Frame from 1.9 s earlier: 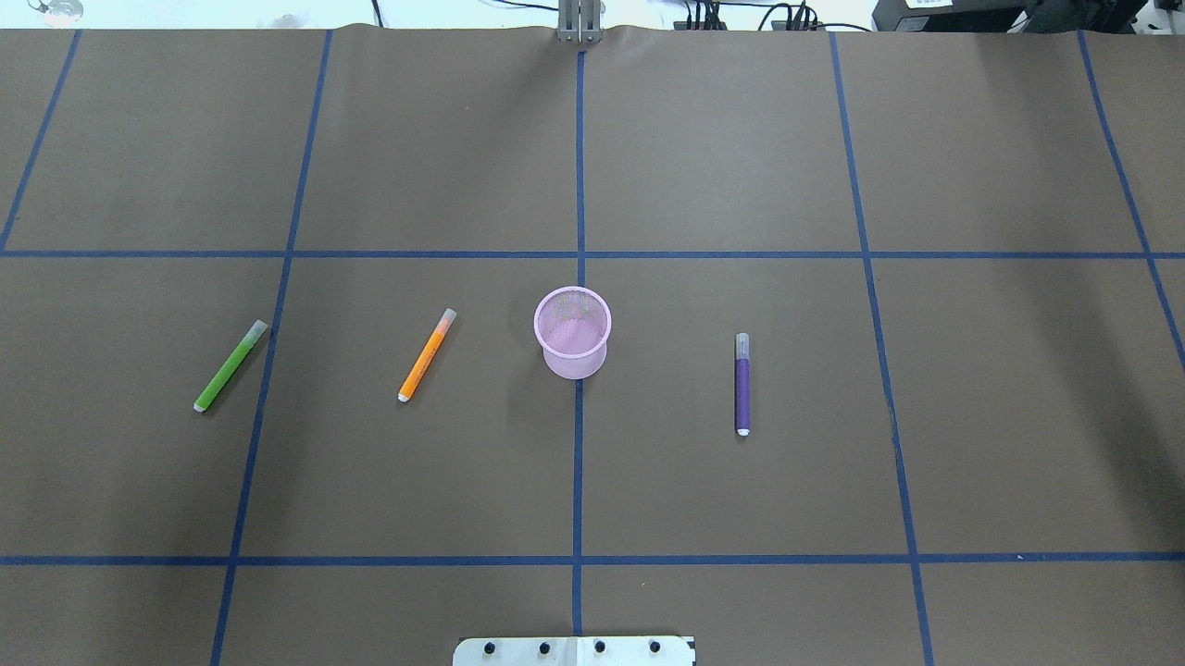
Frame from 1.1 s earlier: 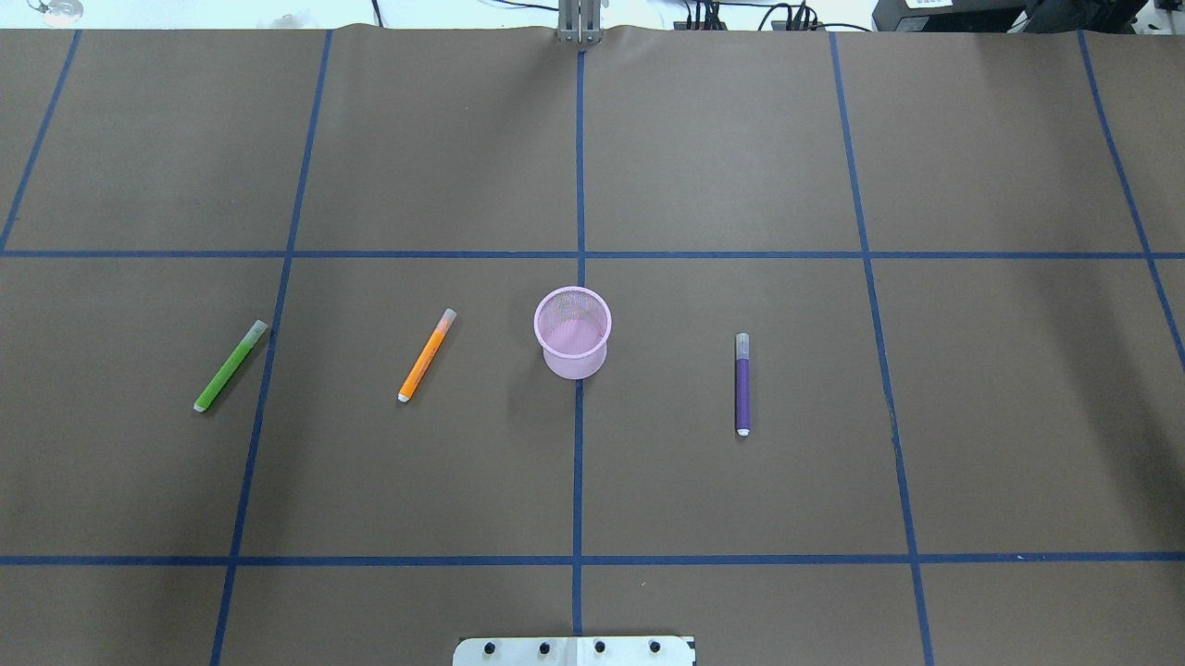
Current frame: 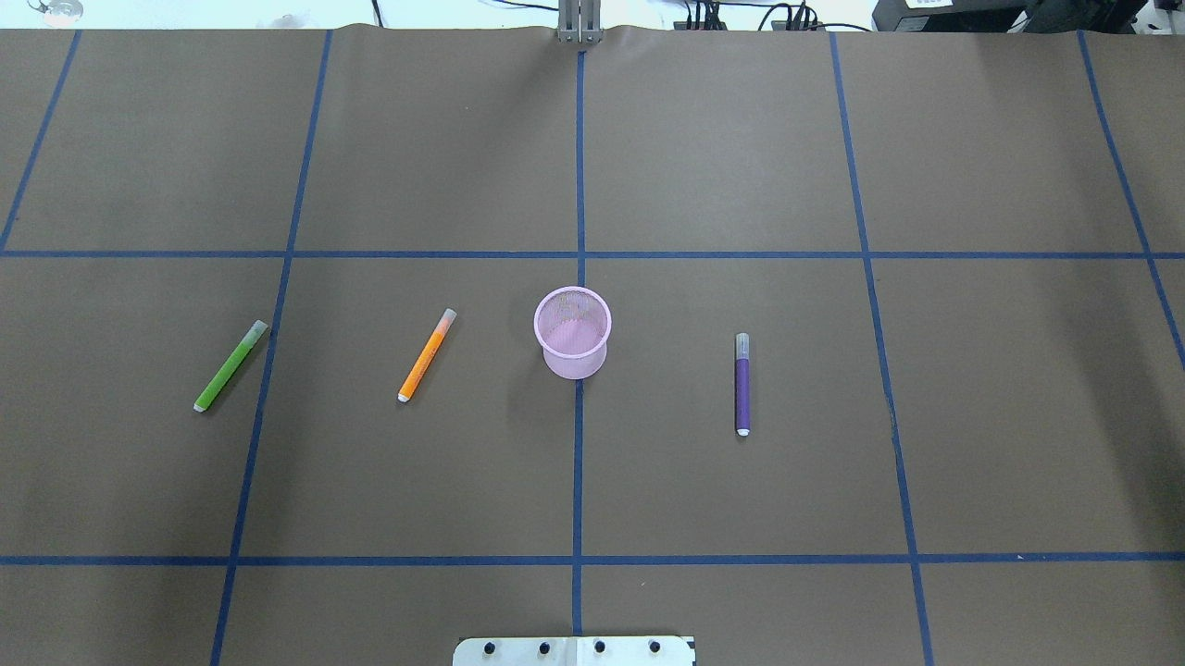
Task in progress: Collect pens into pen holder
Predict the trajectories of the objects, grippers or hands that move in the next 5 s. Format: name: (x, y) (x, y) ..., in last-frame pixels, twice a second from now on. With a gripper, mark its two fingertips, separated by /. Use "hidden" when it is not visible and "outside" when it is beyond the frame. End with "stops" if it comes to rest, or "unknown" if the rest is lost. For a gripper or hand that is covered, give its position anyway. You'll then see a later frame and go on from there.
yellow pen: hidden hidden hidden hidden hidden hidden hidden hidden hidden (1170, 268) (1076, 230)
robot's right gripper: outside outside outside outside outside outside outside outside outside outside (1098, 212)/(1110, 213)

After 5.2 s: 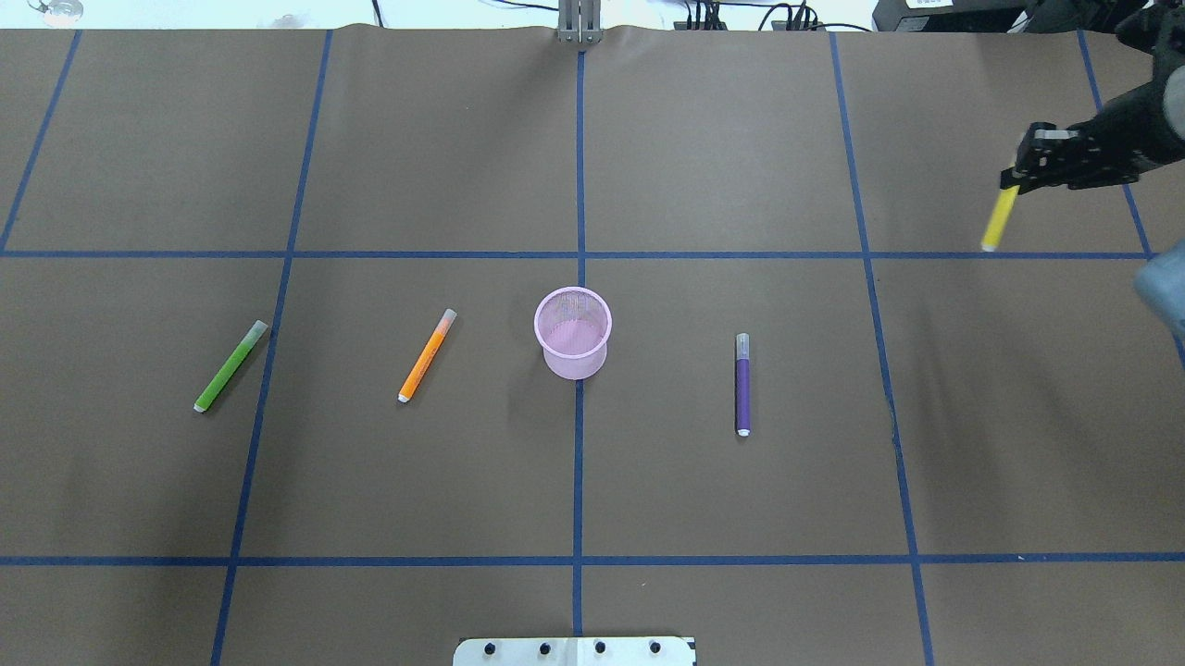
yellow pen: (1005, 202) (784, 206) (636, 233) (603, 260) (594, 290) (581, 326) stops
robot's left gripper: outside outside outside outside outside outside outside/(54, 211) (126, 245)/(185, 266) (203, 321)/(249, 347) (218, 318)/(259, 348) (223, 322)/(262, 350)
robot's right gripper: (1007, 184)/(1018, 188) (776, 188)/(788, 195) (635, 222)/(647, 229) (598, 248)/(610, 255) (593, 276)/(605, 282) (575, 269)/(623, 294) (627, 228)/(696, 260) (790, 194)/(859, 216) (922, 215)/(989, 228) (969, 235)/(1037, 243) (972, 236)/(1040, 244)

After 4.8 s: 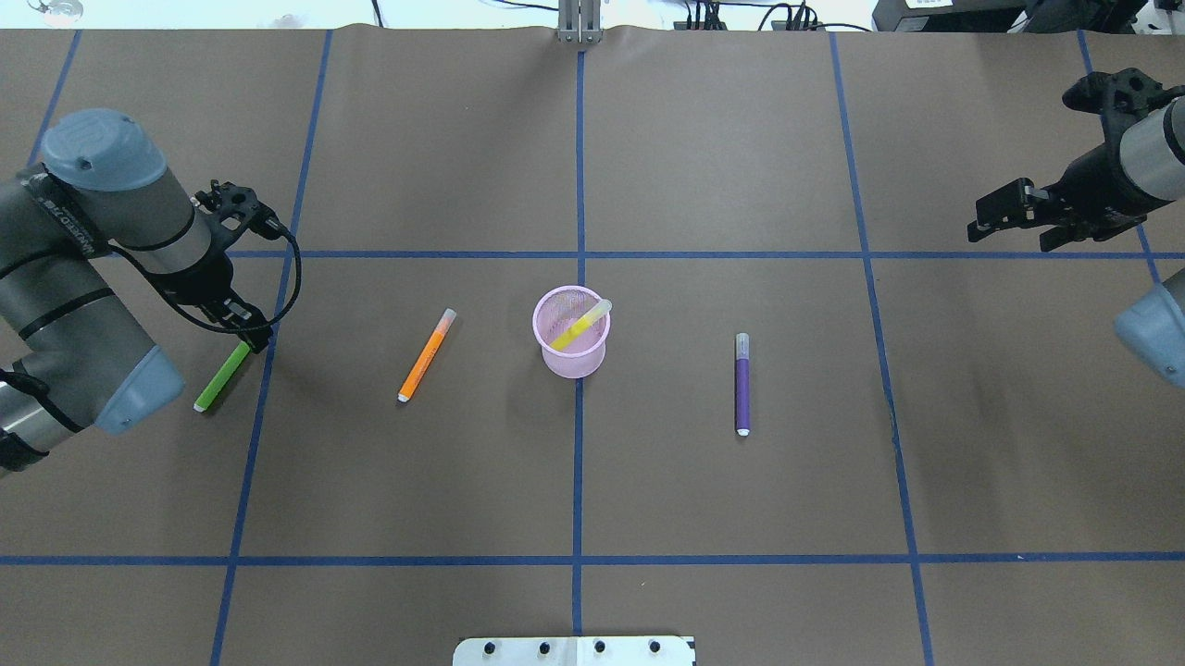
green pen: (230, 366) (230, 366) (230, 366) (229, 366) (233, 359) (291, 322) (443, 241) (530, 254) (593, 268) (578, 312) (576, 316)
robot's left gripper: (222, 318)/(261, 347) (225, 328)/(264, 357) (224, 334)/(261, 360) (226, 338)/(257, 360) (237, 348)/(245, 355) (300, 306)/(309, 313) (463, 215)/(473, 224) (577, 229)/(587, 240) (597, 250)/(607, 260) (573, 248)/(602, 274) (424, 231)/(486, 279)
robot's right gripper: (972, 236)/(1040, 245) (971, 236)/(1039, 244) (967, 233)/(1035, 241) (967, 232)/(1035, 241) (968, 231)/(1035, 240) (977, 219)/(1046, 229) (980, 217)/(1048, 228) (980, 218)/(1048, 229) (981, 219)/(1049, 229) (979, 219)/(1047, 230) (898, 233)/(965, 249)

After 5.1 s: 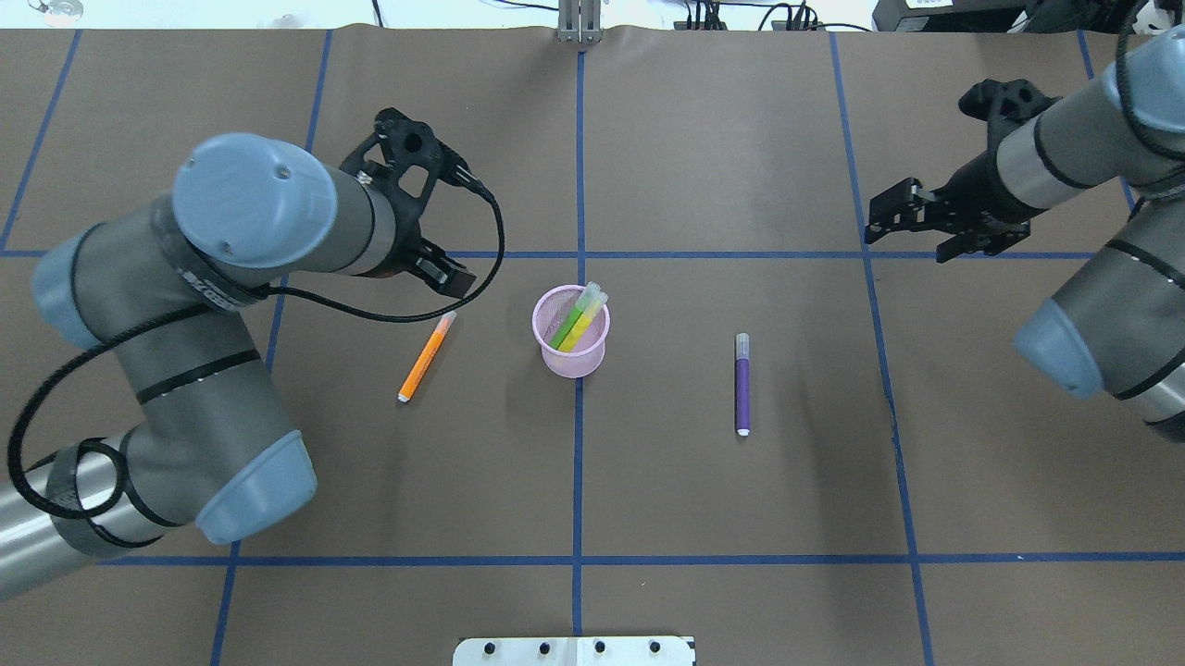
purple pen: (743, 385) (743, 385) (743, 385) (743, 385) (743, 385) (743, 385) (741, 381) (724, 338) (682, 274) (624, 266) (582, 284)
robot's left gripper: (390, 225)/(454, 272) (239, 236)/(312, 260) (177, 253)/(253, 269) (171, 253)/(247, 268) (170, 251)/(246, 266) (170, 251)/(246, 267) (170, 251)/(246, 266) (175, 243)/(252, 260) (173, 224)/(251, 243) (166, 218)/(244, 237) (164, 218)/(242, 235)
robot's right gripper: (866, 240)/(933, 257) (756, 324)/(823, 336) (711, 352)/(777, 362) (715, 358)/(769, 366) (719, 364)/(765, 371) (724, 372)/(757, 377) (734, 376)/(748, 379) (722, 328)/(735, 331) (676, 265)/(690, 269) (616, 254)/(630, 259) (585, 276)/(600, 281)

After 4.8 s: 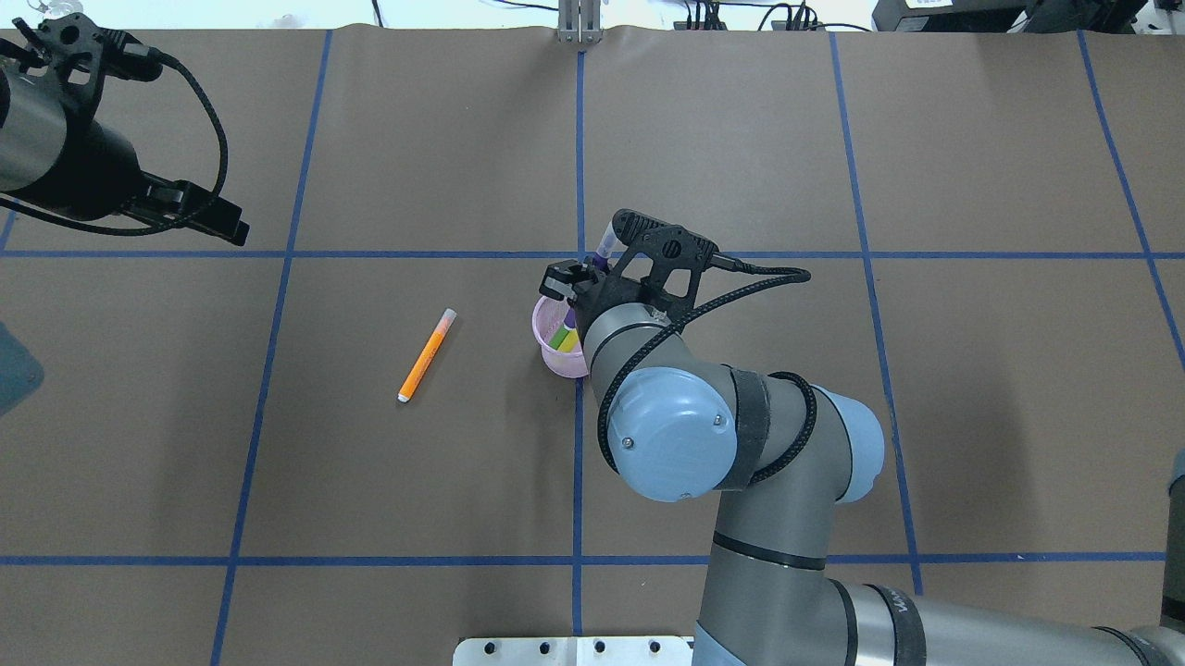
purple pen: (591, 274) (568, 303) (557, 316) stops
orange pen: (426, 355) (426, 355) (426, 355) (426, 355) (426, 355) (426, 355) (426, 355) (426, 355) (428, 357) (477, 303) (536, 277)
robot's left gripper: (164, 218)/(242, 236) (167, 218)/(245, 236) (231, 214)/(307, 225) (328, 305)/(389, 328) (388, 325)/(440, 352) (409, 332)/(457, 357) (413, 339)/(456, 361) (413, 341)/(452, 361) (426, 350)/(438, 356) (469, 305)/(480, 310) (542, 232)/(555, 239)
robot's right gripper: (588, 266)/(602, 271) (581, 289)/(602, 295) (595, 270)/(669, 294) (732, 237)/(806, 255) (875, 186)/(949, 200) (924, 172)/(996, 190) (932, 171)/(1002, 189) (931, 169)/(1001, 187) (933, 167)/(1004, 186) (941, 160)/(1012, 180) (945, 154)/(1017, 174)

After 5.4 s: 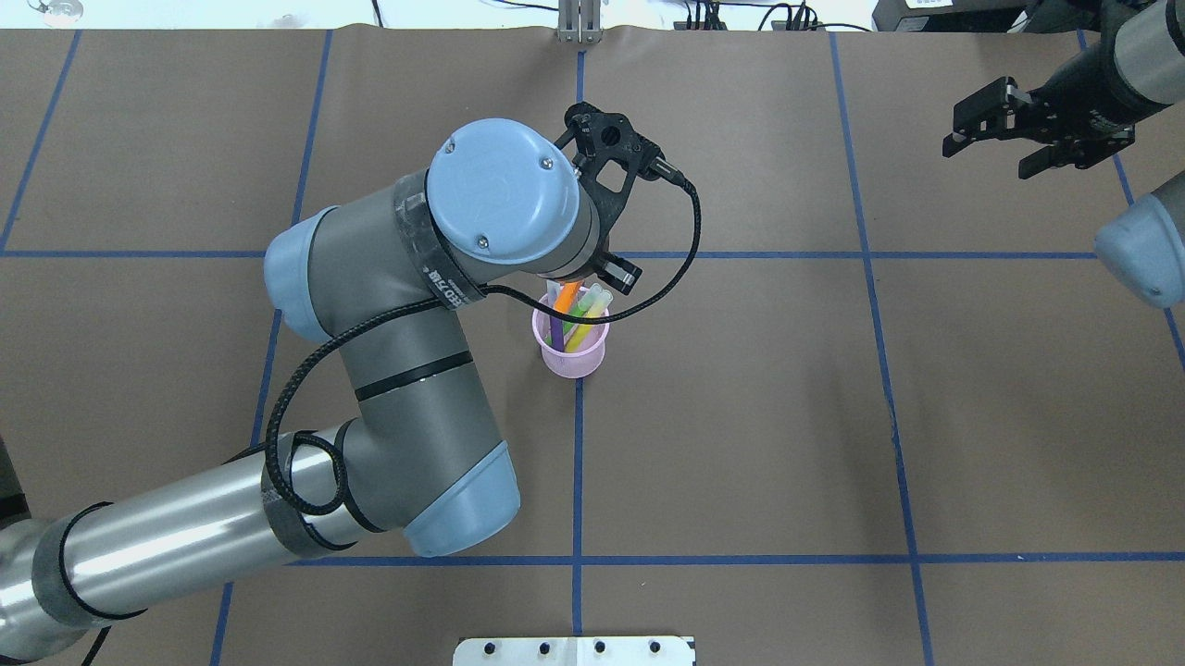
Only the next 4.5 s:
orange pen: (581, 259) (583, 277) (565, 305) (552, 326) stops
robot's left gripper: (582, 251)/(595, 259) (584, 270)/(597, 278) (583, 267)/(605, 282) (565, 247)/(620, 284) (441, 196)/(499, 227) (225, 184)/(291, 201) outside/(47, 205) outside outside outside
robot's right gripper: (947, 151)/(1018, 170) (950, 152)/(1021, 171) (951, 151)/(1022, 171) (951, 152)/(1022, 172) (938, 141)/(1009, 161) (967, 142)/(1040, 159) (1110, 153)/outside outside outside outside

